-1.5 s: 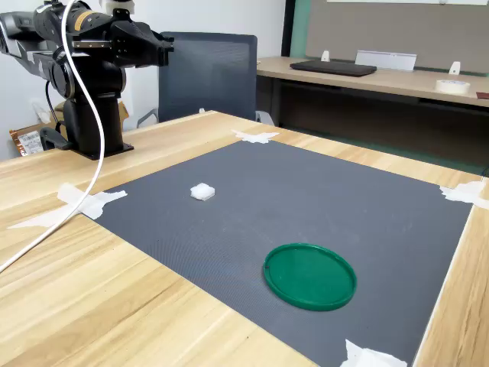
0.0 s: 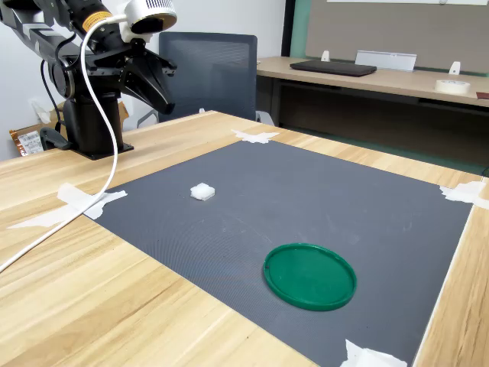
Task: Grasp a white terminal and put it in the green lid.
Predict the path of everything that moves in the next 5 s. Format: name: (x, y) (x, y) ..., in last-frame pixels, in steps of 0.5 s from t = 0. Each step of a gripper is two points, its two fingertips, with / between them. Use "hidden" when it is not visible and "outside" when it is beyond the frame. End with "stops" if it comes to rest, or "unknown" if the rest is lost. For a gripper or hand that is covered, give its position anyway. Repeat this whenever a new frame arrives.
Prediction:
white terminal block: (202, 192) (202, 192) (202, 192) (202, 192) (202, 192) (202, 192) (202, 192) (202, 192) (202, 192) (203, 192) (219, 183)
gripper: (170, 111)/(170, 111) (169, 106)/(169, 106) (174, 103)/(174, 103) (179, 111)/(179, 111) (184, 122)/(179, 124) (194, 130)/(180, 138) (200, 138)/(185, 149) (199, 160)/(186, 176) (204, 174)/(195, 193) (204, 184)/(196, 203) (205, 187)/(200, 199)

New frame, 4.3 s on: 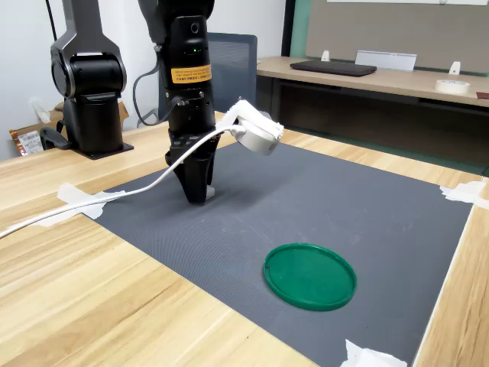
white terminal block: (202, 192) (203, 192) (241, 171) (288, 162) hidden hidden hidden (295, 260) stops
gripper: (205, 182)/(196, 201) (203, 187)/(198, 199) (238, 168)/(236, 178) (293, 134)/(294, 140) (303, 195)/(305, 210) (294, 236)/(296, 255) (294, 247)/(295, 267) (309, 231)/(312, 256) (343, 100)/(344, 98) (259, 17)/(259, 17) (191, 44)/(191, 44)

